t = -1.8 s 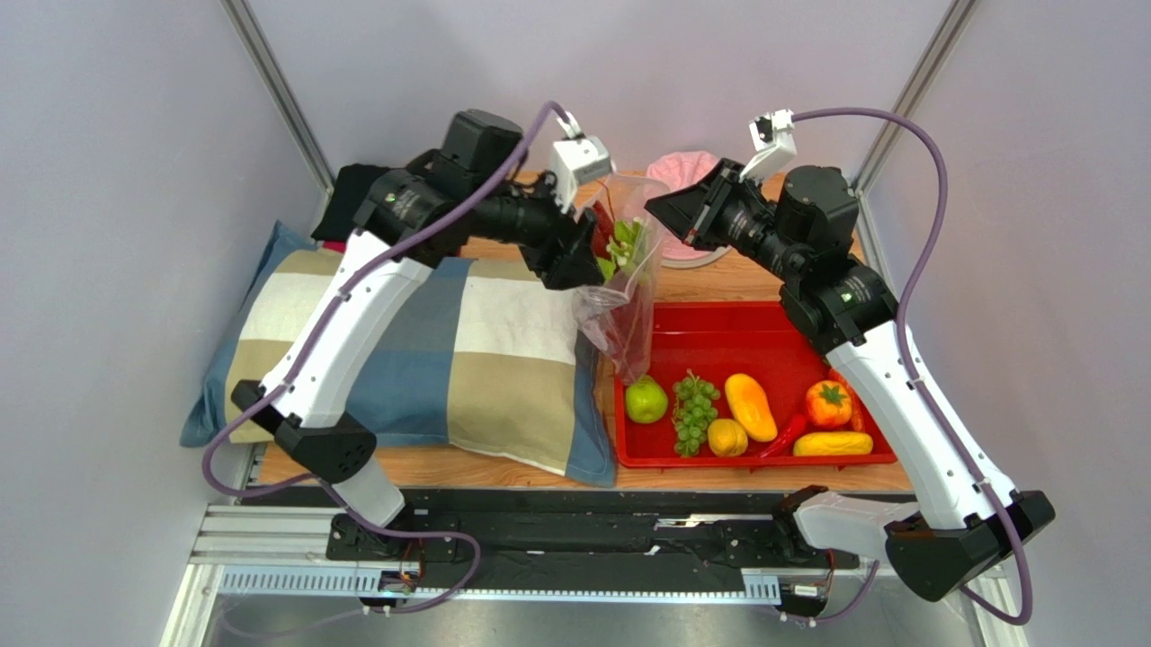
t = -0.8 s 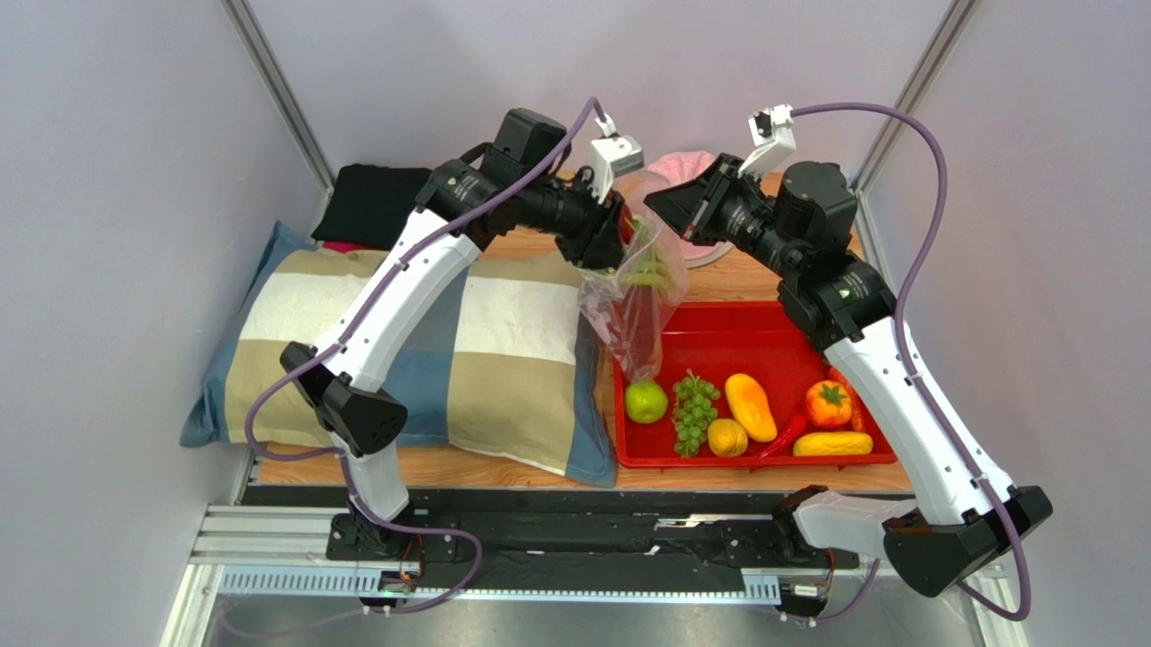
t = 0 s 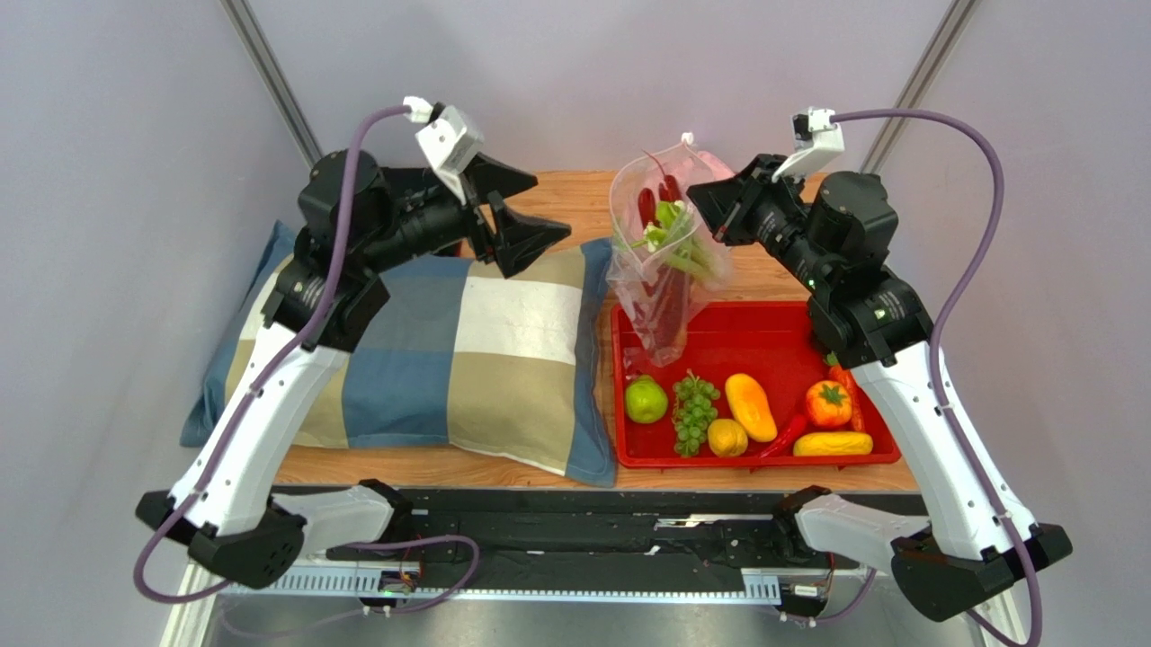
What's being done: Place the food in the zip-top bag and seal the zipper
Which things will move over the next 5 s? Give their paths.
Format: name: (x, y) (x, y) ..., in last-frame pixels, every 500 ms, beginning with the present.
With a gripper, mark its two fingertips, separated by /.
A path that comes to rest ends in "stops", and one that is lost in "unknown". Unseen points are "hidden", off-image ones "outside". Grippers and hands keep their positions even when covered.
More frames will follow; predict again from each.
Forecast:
clear zip-top bag: (667, 250) (715, 253) (739, 245) (737, 244) (731, 244) (688, 256) (672, 271) (671, 302) (678, 320) (689, 303) (710, 302)
green pear: (646, 401) (646, 401) hidden hidden (655, 365) (626, 193) (665, 182) (667, 202) (659, 231) (658, 256) (671, 252)
green celery stalk: (680, 243) (735, 257) (755, 243) (752, 244) (742, 247) (702, 246) (687, 259) (685, 290) (688, 308) (690, 292) (721, 282)
red toy lobster: (662, 266) (701, 271) (723, 263) (719, 262) (718, 264) (679, 274) (660, 296) (653, 324) (666, 347) (693, 334) (717, 325)
robot's left gripper: (539, 181)/(571, 226) (617, 369)/(619, 421) (660, 375)/(654, 424) (659, 389)/(650, 424) (672, 362)/(666, 395) (629, 161)/(645, 198) (673, 156)/(695, 186) (675, 186)/(695, 213) (666, 219)/(683, 245) (668, 237)/(683, 266) (671, 220)/(696, 236)
robot's right gripper: (692, 188)/(692, 188) (752, 178)/(752, 178) (766, 175)/(766, 175) (769, 175)/(769, 175) (759, 177)/(759, 177) (718, 190)/(718, 190) (691, 201)/(691, 201) (680, 208)/(680, 208) (674, 232)/(674, 232) (688, 217)/(688, 217) (689, 216)/(689, 216)

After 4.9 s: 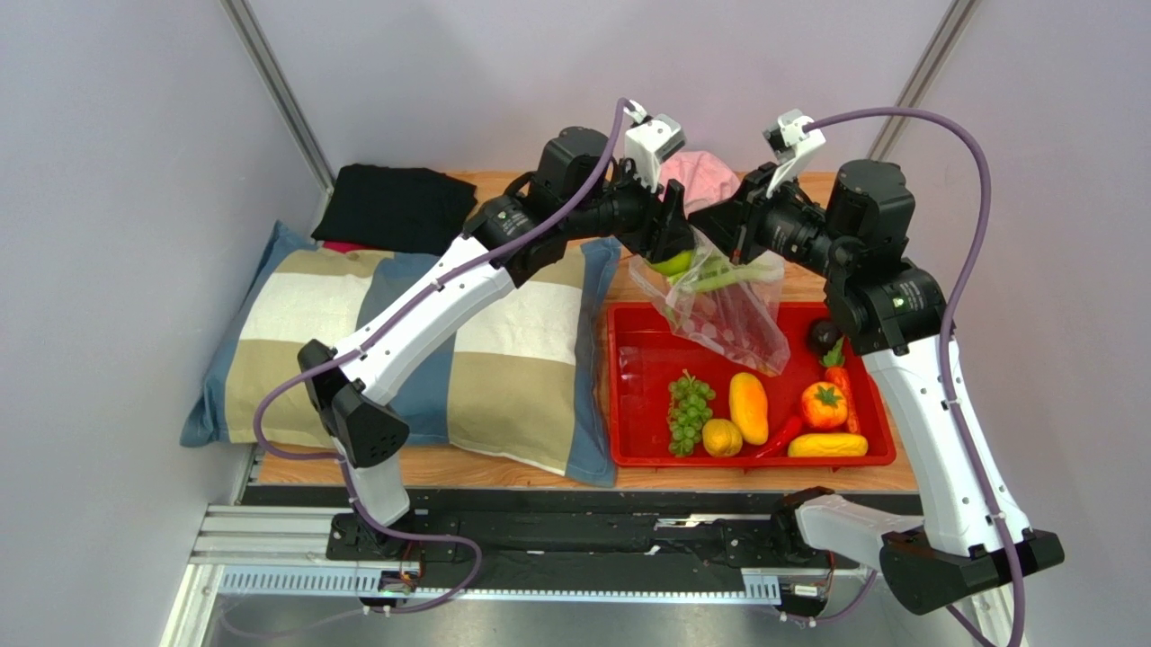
clear zip-top bag: (712, 297) (692, 340) (713, 357) (705, 358) (686, 344) (650, 302) (658, 301) (646, 297) (627, 293) (670, 271) (702, 257)
green pear: (671, 252) hidden hidden (658, 270) (652, 271) (637, 253) (637, 237) (637, 240) (643, 231) (679, 222) (699, 221)
green celery stalk: (723, 275) (706, 331) (729, 344) (719, 347) (698, 328) (652, 301) (667, 299) (647, 288) (658, 294) (690, 278) (713, 277)
red toy lobster: (723, 320) (672, 361) (692, 381) (686, 386) (682, 374) (647, 331) (648, 328) (646, 328) (605, 321) (660, 292) (698, 272)
robot's left gripper: (673, 219)/(697, 238) (671, 216)/(697, 223) (688, 245)/(704, 259) (696, 250)/(702, 278) (687, 261)/(686, 306) (617, 217)/(633, 272) (564, 208)/(593, 236) (595, 240)/(602, 242) (654, 244)/(654, 244) (647, 238)/(647, 239) (609, 274)/(627, 310)
robot's right gripper: (689, 217)/(689, 217) (681, 223)/(681, 223) (684, 223)/(684, 223) (681, 225)/(681, 225) (672, 232)/(672, 232) (670, 225)/(670, 225) (661, 219)/(661, 219) (667, 225)/(667, 225) (681, 228)/(681, 228) (695, 219)/(695, 219) (744, 190)/(744, 190)

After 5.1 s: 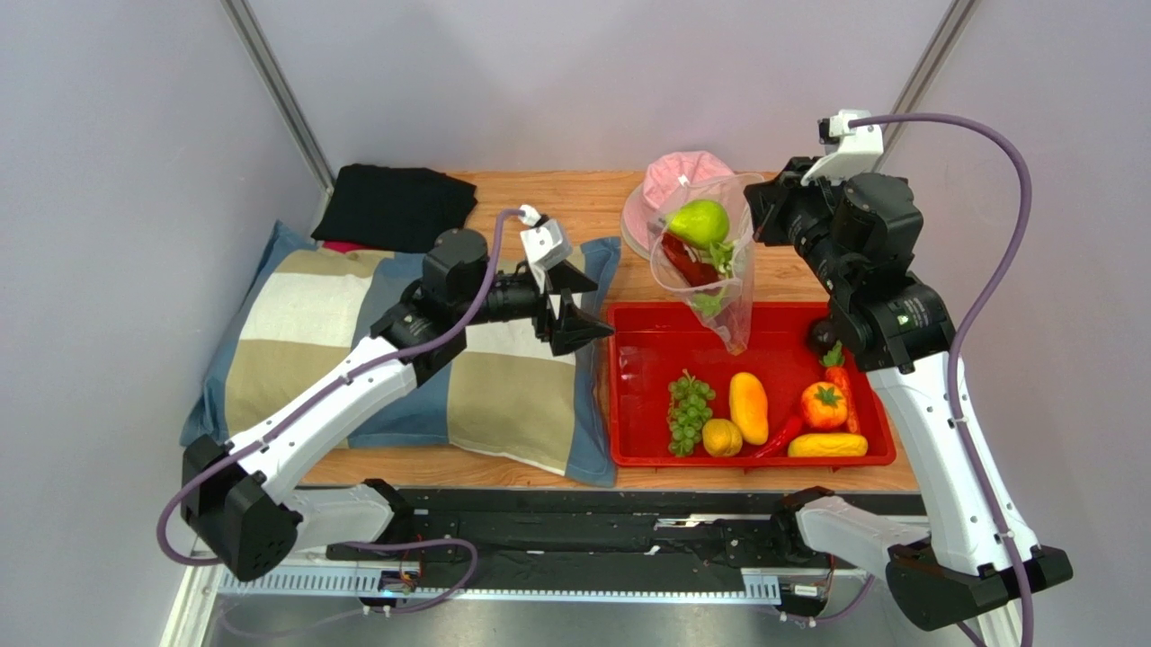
clear zip-top bag: (705, 257) (728, 261) (730, 243) (731, 249) (727, 256) (718, 263) (687, 269) (681, 270) (666, 282) (639, 296) (641, 318)
green pear: (698, 223) (737, 212) (746, 196) (745, 202) (737, 211) (719, 217) (697, 221) (679, 227) (654, 246) (622, 268) (613, 299)
bunch of green grapes: (691, 413) (691, 413) (691, 417) (682, 418) (666, 380) (646, 240) (669, 204) (664, 263) (650, 307) (633, 336) (655, 362)
green celery stalk: (716, 282) (743, 257) (745, 245) (746, 251) (740, 256) (725, 265) (693, 282) (685, 287) (679, 293) (662, 298) (659, 313)
red toy lobster: (698, 270) (728, 275) (727, 252) (729, 259) (726, 265) (714, 272) (688, 286) (680, 285) (662, 297) (630, 313) (631, 335)
robot's left gripper: (598, 288)/(615, 329) (654, 356)/(667, 393) (683, 378)/(697, 410) (682, 392)/(690, 407) (659, 375)/(659, 375) (638, 245)/(638, 245) (653, 166)/(653, 166) (649, 241)/(661, 273) (564, 165)/(590, 196) (582, 236)/(588, 278) (597, 263)/(589, 315)
robot's right gripper: (749, 188)/(749, 188) (764, 185)/(764, 185) (778, 178)/(778, 178) (779, 179)/(779, 179) (770, 186)/(770, 186) (749, 191)/(749, 191) (727, 195)/(727, 195) (710, 200)/(710, 200) (690, 209)/(690, 209) (661, 231)/(661, 231) (650, 246)/(650, 246)

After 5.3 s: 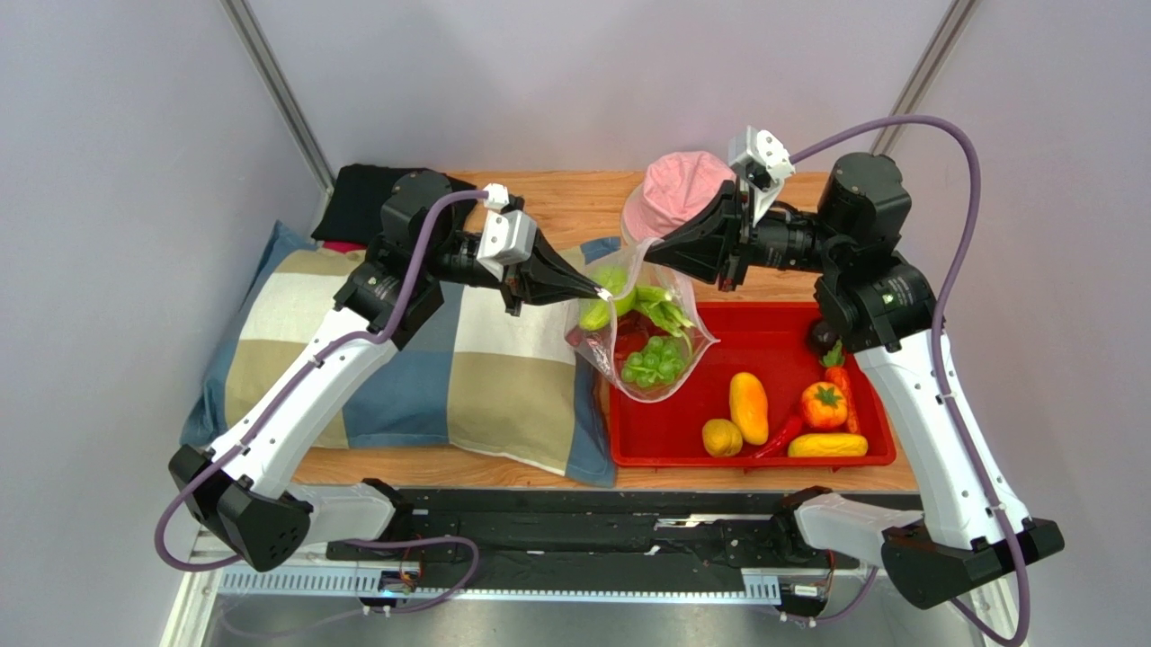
clear zip-top bag: (638, 323) (647, 330) (658, 342) (669, 352) (680, 365) (692, 381) (700, 388) (701, 390) (699, 377) (688, 367) (655, 358)
green pear: (608, 300) (616, 303) (630, 306) (649, 305) (669, 327) (675, 344) (670, 353) (666, 359) (664, 346) (653, 342) (632, 346)
bunch of green grapes: (655, 363) (666, 373) (671, 385) (675, 394) (680, 407) (698, 422) (716, 430) (724, 433) (725, 420) (731, 395) (715, 355)
green celery stalk: (653, 313) (663, 326) (672, 342) (680, 355) (695, 372) (710, 386) (715, 386) (715, 386) (716, 374) (685, 359) (635, 357)
red toy lobster: (629, 336) (639, 346) (651, 357) (662, 365) (661, 372) (674, 385) (682, 395) (684, 398) (688, 388) (692, 376) (670, 369)
robot's left gripper: (602, 293)/(602, 293) (601, 281)/(601, 281) (619, 275)/(619, 275) (652, 270)/(652, 270) (650, 262)/(650, 262) (656, 283)/(646, 338) (696, 328)/(687, 352) (693, 330)/(691, 337) (694, 296)/(689, 324) (697, 305)/(697, 305) (667, 293)/(667, 293)
robot's right gripper: (644, 253)/(644, 253) (648, 266)/(656, 248) (670, 264)/(696, 216) (642, 303)/(671, 262) (666, 308)/(667, 307) (669, 326)/(670, 324) (666, 329)/(667, 326) (670, 318)/(672, 313) (669, 298)/(671, 293) (658, 284)/(660, 279) (655, 281)/(680, 232)

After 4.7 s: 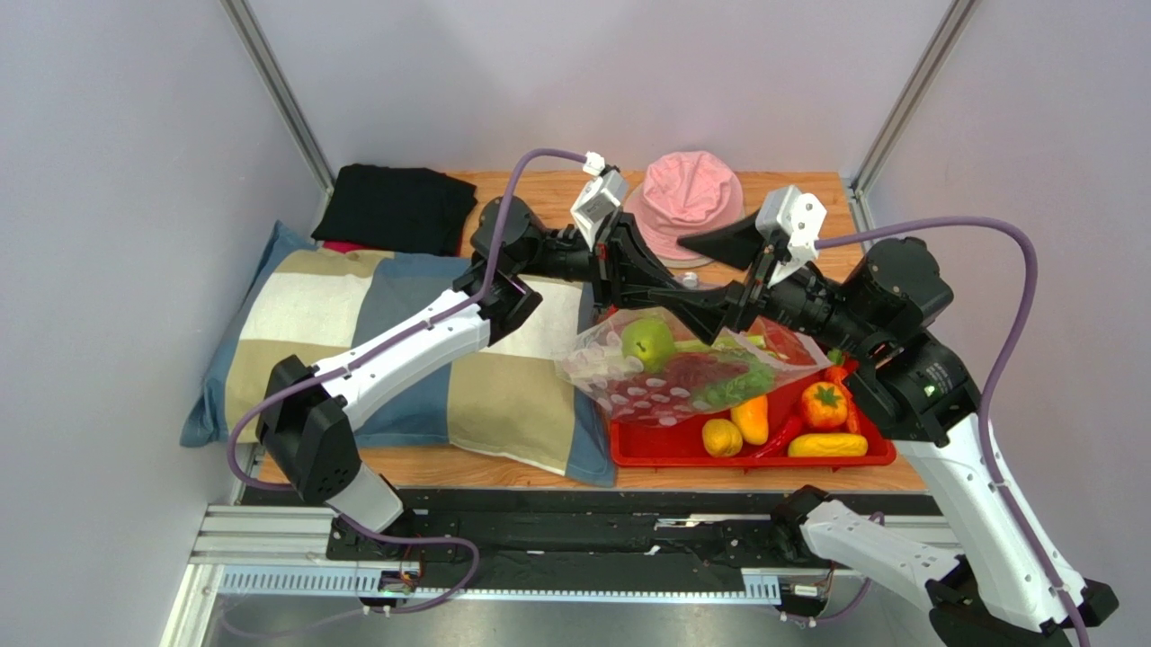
clear zip-top bag: (683, 365) (647, 357) (654, 363) (651, 363) (642, 363) (629, 350) (629, 331) (628, 320) (611, 324) (608, 328) (728, 267)
green pear: (647, 343) (628, 347) (629, 350) (627, 351) (623, 352) (607, 348) (596, 328) (591, 315) (587, 318) (589, 320) (705, 259)
bunch of green grapes: (734, 386) (710, 346) (723, 354) (721, 354) (713, 355) (697, 345) (689, 339) (683, 334) (678, 336) (683, 331) (789, 272)
green celery stalk: (669, 354) (625, 358) (628, 363) (627, 363) (620, 365) (615, 357) (602, 342) (609, 324) (602, 326) (596, 330) (708, 276)
red toy lobster: (694, 372) (663, 369) (667, 372) (665, 372) (658, 372) (647, 366) (635, 356) (629, 349) (624, 350) (621, 350) (742, 281)
robot's left gripper: (691, 295)/(691, 295) (662, 299)/(662, 299) (659, 305)/(659, 305) (659, 305)/(659, 305) (655, 305)/(655, 305) (642, 285)/(642, 285) (624, 258)/(624, 258) (618, 250)/(618, 250) (633, 259)/(633, 259) (644, 268)/(644, 268) (649, 206)/(646, 259)
robot's right gripper: (651, 289)/(675, 242) (652, 290)/(668, 249) (650, 305)/(655, 281) (652, 296)/(652, 293) (675, 297)/(675, 294) (706, 298)/(707, 295) (756, 309)/(758, 307) (768, 326)/(781, 302) (709, 305)/(732, 252) (682, 289)/(683, 289) (771, 217)/(771, 217)

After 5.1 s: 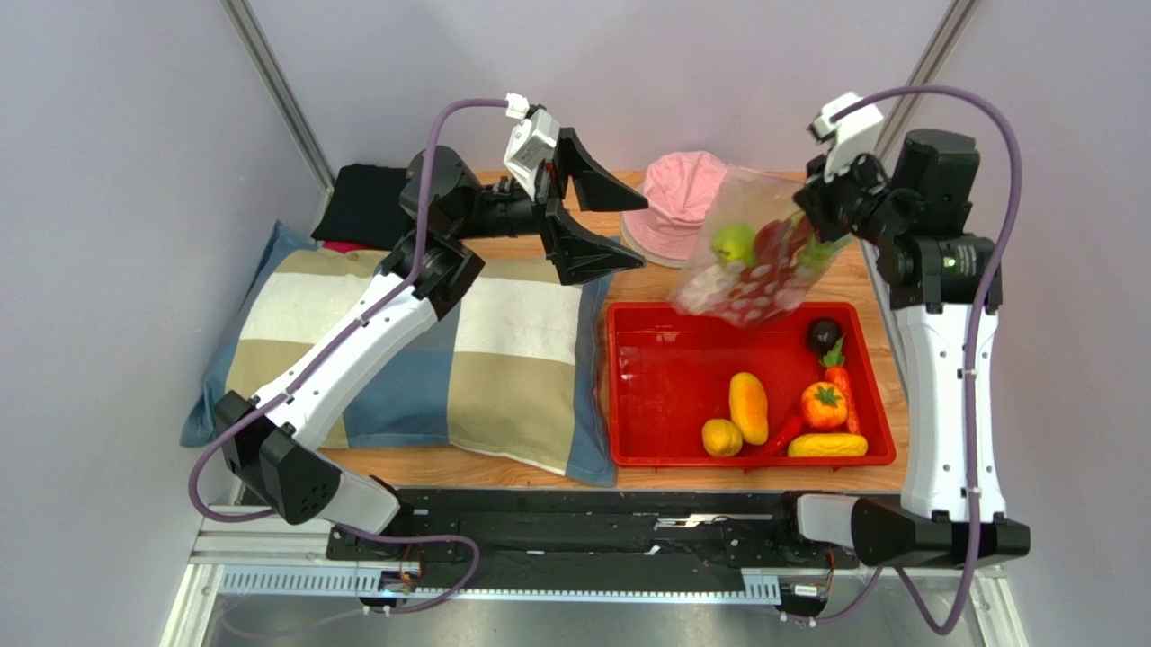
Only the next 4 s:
clear zip-top bag: (757, 252) (809, 197) (853, 183) (853, 159) (834, 169) (823, 197) (818, 237) stops
green pear: (734, 244) (797, 175) (845, 167) hidden hidden hidden hidden hidden hidden
bunch of green grapes: (815, 257) (860, 221) (880, 209) (842, 185) hidden (807, 201) (797, 255) stops
green celery stalk: (736, 262) (790, 188) (849, 178) (846, 169) (829, 170) (812, 189) (827, 228) stops
red toy lobster: (772, 264) (803, 217) (845, 202) (842, 169) (832, 182) (825, 200) (815, 221) stops
robot's left gripper: (646, 203)/(644, 256) (634, 198)/(637, 247) (631, 191)/(638, 230) (631, 170)/(640, 196) (632, 155)/(643, 177) (624, 167)/(636, 186) (593, 204)/(612, 219) (534, 227)/(565, 237) (456, 283)/(497, 296)
robot's right gripper: (798, 195)/(798, 195) (874, 154)/(874, 154) (889, 136)/(889, 136) (900, 106)/(900, 106) (885, 108)/(885, 108) (856, 186)/(856, 186) (850, 238)/(853, 279) (820, 201)/(857, 238) (715, 280)/(764, 277)

